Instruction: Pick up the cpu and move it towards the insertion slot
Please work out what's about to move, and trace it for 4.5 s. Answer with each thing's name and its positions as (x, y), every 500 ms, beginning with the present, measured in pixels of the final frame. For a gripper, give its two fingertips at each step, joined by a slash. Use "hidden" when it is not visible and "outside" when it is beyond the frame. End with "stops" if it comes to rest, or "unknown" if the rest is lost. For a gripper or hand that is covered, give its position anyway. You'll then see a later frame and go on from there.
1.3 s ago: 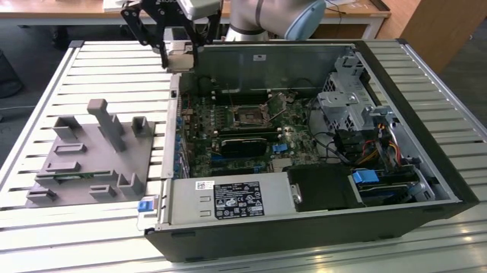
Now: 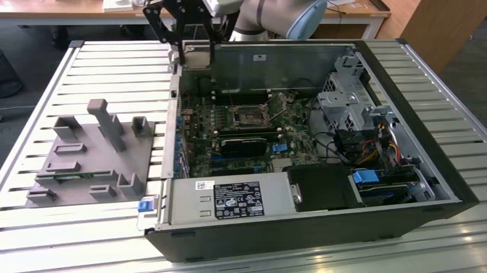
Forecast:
square silver CPU: (197, 61) (205, 60) (212, 59) (219, 58) (224, 57) (229, 56) (232, 55) (235, 53) (238, 52) (241, 50)
gripper: (211, 60)/(186, 60) (219, 59)/(194, 60) (226, 58)/(201, 59) (232, 58)/(207, 59) (237, 57)/(213, 58) (241, 56)/(217, 57) (245, 54)/(221, 55) (248, 53)/(224, 53) (250, 51)/(227, 52) (252, 49)/(229, 50)

